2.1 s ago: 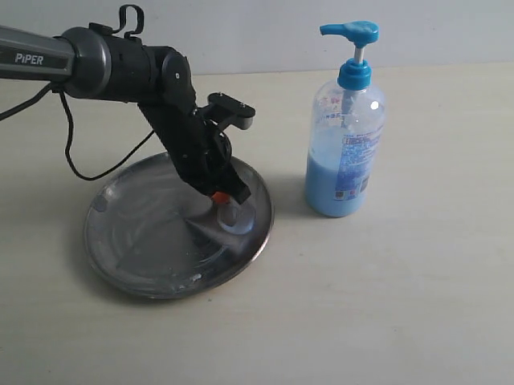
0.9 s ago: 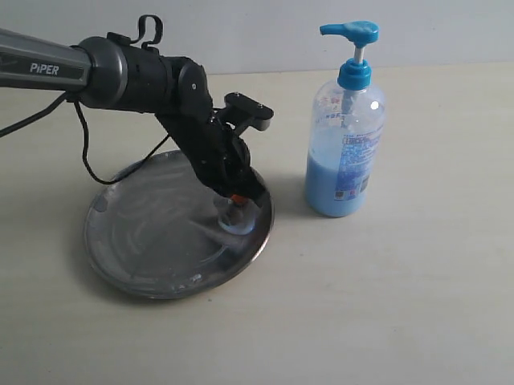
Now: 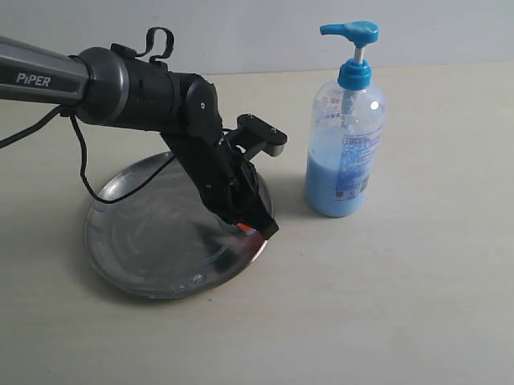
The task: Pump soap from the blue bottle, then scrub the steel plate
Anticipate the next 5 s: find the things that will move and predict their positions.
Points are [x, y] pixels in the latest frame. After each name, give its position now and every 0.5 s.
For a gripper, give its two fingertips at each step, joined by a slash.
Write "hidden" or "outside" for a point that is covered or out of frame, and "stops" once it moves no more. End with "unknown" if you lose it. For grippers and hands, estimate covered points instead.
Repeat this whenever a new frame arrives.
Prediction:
robot's left gripper: [257, 228]/[257, 228] [263, 206]/[263, 207] [229, 188]/[229, 188] [235, 211]/[236, 211] [258, 219]/[259, 220] [237, 208]/[237, 208] [256, 221]/[257, 221] [267, 157]/[267, 157] [241, 153]/[242, 153] [145, 24]/[146, 25] outside

